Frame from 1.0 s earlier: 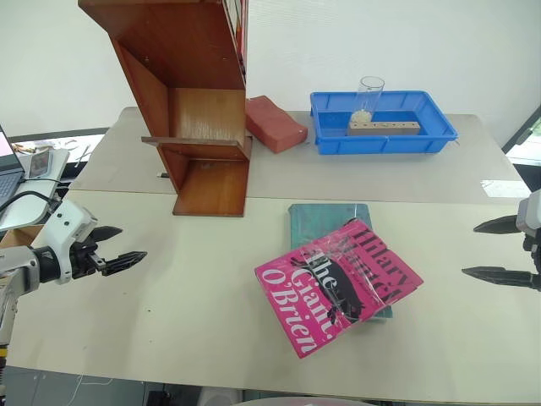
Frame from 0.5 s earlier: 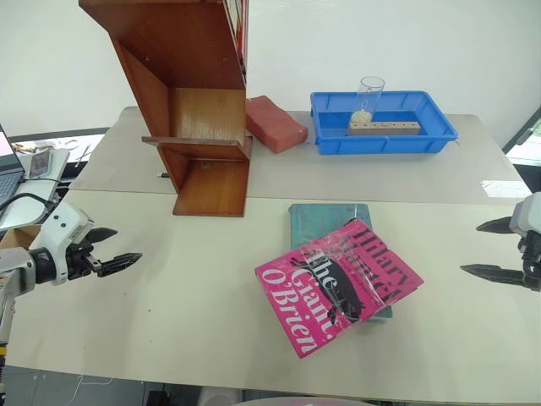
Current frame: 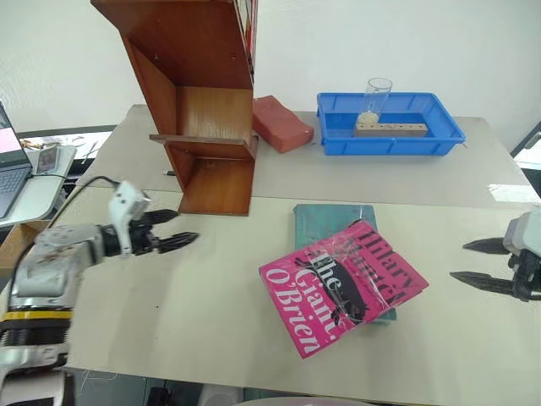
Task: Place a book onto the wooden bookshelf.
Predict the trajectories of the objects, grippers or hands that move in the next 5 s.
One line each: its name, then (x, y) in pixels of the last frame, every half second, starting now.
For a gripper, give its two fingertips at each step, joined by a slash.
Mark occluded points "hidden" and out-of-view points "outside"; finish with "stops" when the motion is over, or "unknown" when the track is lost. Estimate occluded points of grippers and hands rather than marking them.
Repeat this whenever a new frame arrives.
pink hardcover book: (336, 283) (336, 283) (331, 284) (339, 280) (337, 280) (328, 271) (313, 247) (333, 177) (349, 108) (291, 97) (256, 110)
teal hardcover book: (337, 261) (337, 261) (337, 261) (337, 261) (337, 261) (338, 260) (341, 257) (335, 214) (335, 206) stops
left gripper: (200, 234)/(179, 213) (265, 249)/(260, 250) (279, 288)/(276, 289) (259, 280)/(255, 282) (284, 273)/(284, 281) (306, 275)/(301, 282) (296, 257)/(291, 264) (305, 207)/(297, 205) (302, 137)/(293, 123) (251, 80)/(256, 112) (221, 92)/(224, 129)
right gripper: (450, 274)/(462, 246) (423, 295)/(425, 297) (388, 250)/(390, 251) (399, 235)/(401, 237) (396, 253)/(397, 255) (384, 255)/(386, 257) (394, 243)/(395, 245) (413, 222)/(415, 224) (417, 201)/(418, 203) (402, 161)/(403, 164) (393, 151)/(395, 154)

